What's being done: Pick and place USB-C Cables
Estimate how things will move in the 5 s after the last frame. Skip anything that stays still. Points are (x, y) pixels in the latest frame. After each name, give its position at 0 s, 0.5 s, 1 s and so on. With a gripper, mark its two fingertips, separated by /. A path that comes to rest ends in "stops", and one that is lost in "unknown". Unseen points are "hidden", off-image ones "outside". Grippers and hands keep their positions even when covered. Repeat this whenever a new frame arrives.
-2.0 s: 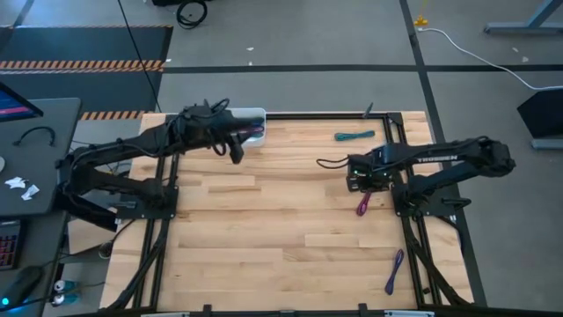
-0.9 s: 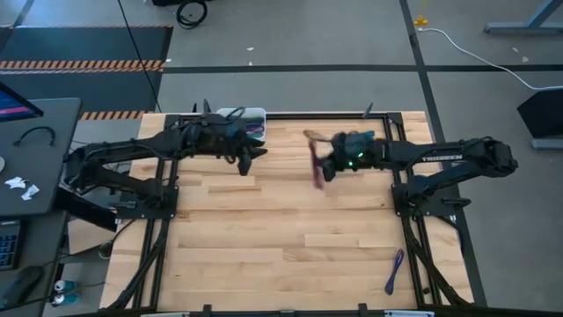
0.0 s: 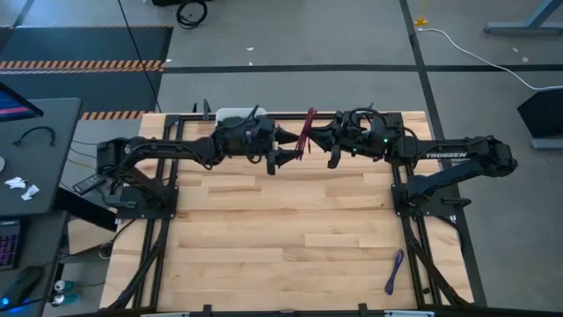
red coiled cable: (306, 133) (306, 132) (280, 122) (256, 116) (241, 125) (241, 131) stops
robot's left gripper: (302, 138)/(303, 151) (305, 143)/(305, 148) (300, 144)/(300, 144) (240, 116)/(240, 116) (225, 124)/(225, 125) (231, 129)/(231, 130) (231, 128)/(231, 135) (232, 109)/(236, 117) (258, 109)/(262, 117) (274, 130)/(276, 139) (276, 132)/(277, 141)
robot's right gripper: (304, 131)/(304, 130) (304, 131)/(304, 130) (310, 129)/(310, 124) (332, 112)/(332, 105) (319, 115)/(320, 110) (319, 118)/(319, 114) (319, 120)/(319, 115) (323, 143)/(325, 141) (360, 232)/(362, 231) (387, 273)/(398, 272) (397, 278)/(408, 275)

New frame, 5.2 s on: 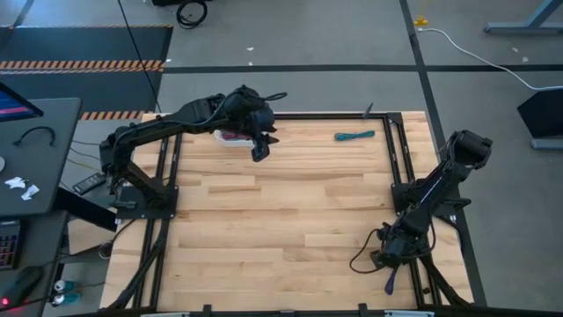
purple coiled cable: (395, 271) (395, 271) (383, 268) (370, 264) (343, 201) (323, 153) (317, 144) (304, 139) (274, 123) (242, 116) (241, 129)
robot's left gripper: (276, 132)/(278, 140) (278, 131)/(280, 139) (278, 131)/(280, 139) (278, 131)/(280, 139) (284, 150)/(284, 158) (314, 155)/(312, 165) (317, 147)/(316, 162) (315, 156)/(314, 156) (273, 114)/(273, 114) (230, 124)/(230, 125) (234, 124)/(233, 129)
robot's right gripper: (394, 270)/(404, 268) (391, 270)/(399, 267) (386, 267)/(392, 264) (365, 258)/(368, 257) (328, 214)/(328, 213) (329, 136)/(329, 136) (309, 145)/(310, 144) (309, 146)/(309, 143) (333, 112)/(335, 107) (324, 122)/(327, 117) (324, 122)/(327, 117)

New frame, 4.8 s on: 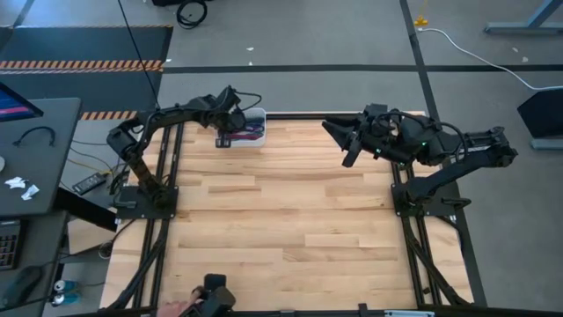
teal coiled cable: hidden hidden (355, 136) (350, 134) (342, 131) (323, 113) (304, 90) (294, 96) (291, 101) (281, 102) (268, 104)
robot's left gripper: (232, 127)/(232, 128) (231, 127)/(232, 136) (242, 103)/(246, 111) (253, 104)/(258, 110) (262, 98)/(267, 104) (266, 98)/(270, 103) (281, 102)/(286, 112) (286, 109)/(289, 121) (285, 115)/(289, 127) (287, 110)/(290, 120) (282, 112)/(282, 113)
robot's right gripper: (324, 123)/(326, 118) (324, 121)/(327, 118) (339, 140)/(343, 136) (347, 141)/(353, 131) (344, 145)/(346, 139) (313, 104)/(313, 103) (302, 79)/(302, 78) (292, 84)/(292, 84) (289, 91)/(289, 91) (283, 95)/(283, 94) (290, 89)/(289, 85)

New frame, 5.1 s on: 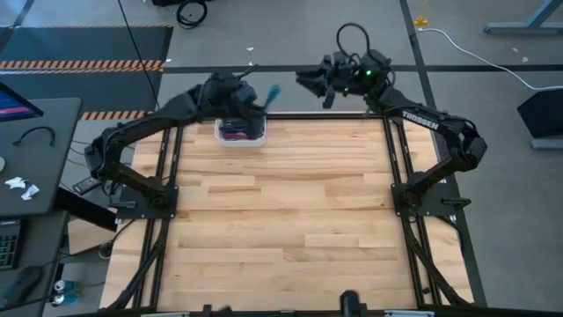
teal coiled cable: (266, 104) (243, 124) (242, 129) stops
robot's left gripper: (269, 111)/(270, 111) (236, 129)/(236, 130) (234, 132)/(234, 137) (233, 108)/(237, 116) (210, 71)/(215, 75) (215, 73)/(220, 77) (219, 71)/(224, 74) (220, 72)/(224, 76) stops
robot's right gripper: (296, 80)/(296, 75) (304, 69)/(305, 64) (305, 70)/(306, 66) (346, 64)/(343, 60) (359, 55)/(357, 51) (367, 81)/(367, 81) (371, 123)/(371, 123) (356, 148)/(356, 148) (350, 177)/(350, 177) (348, 169)/(348, 169) (349, 169)/(349, 169)

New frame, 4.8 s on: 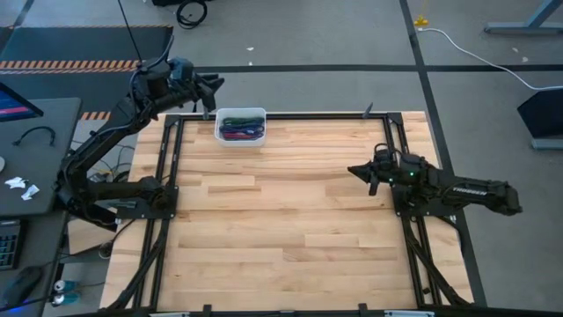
robot's left gripper: (219, 76)/(224, 79) (219, 76)/(223, 79) (217, 77)/(222, 80) (217, 78)/(222, 81) (224, 90)/(227, 94) (225, 131)/(225, 139) (215, 132)/(216, 139) (196, 162)/(195, 169) (209, 181)/(208, 188) (219, 192)/(218, 198) (217, 191)/(216, 198)

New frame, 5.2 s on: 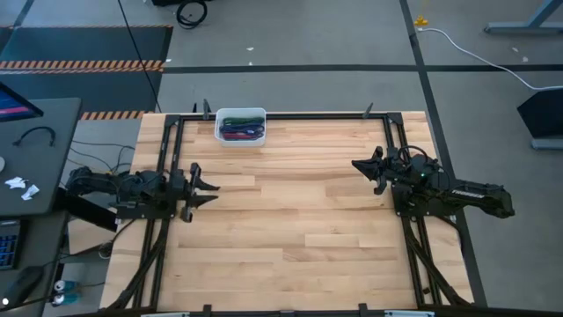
robot's left gripper: (219, 190)/(218, 197) (220, 173)/(220, 178) stops
robot's right gripper: (352, 163)/(352, 162) (352, 163)/(352, 162) (352, 163)/(352, 162) (352, 168)/(352, 167) (352, 186)/(351, 185) stops

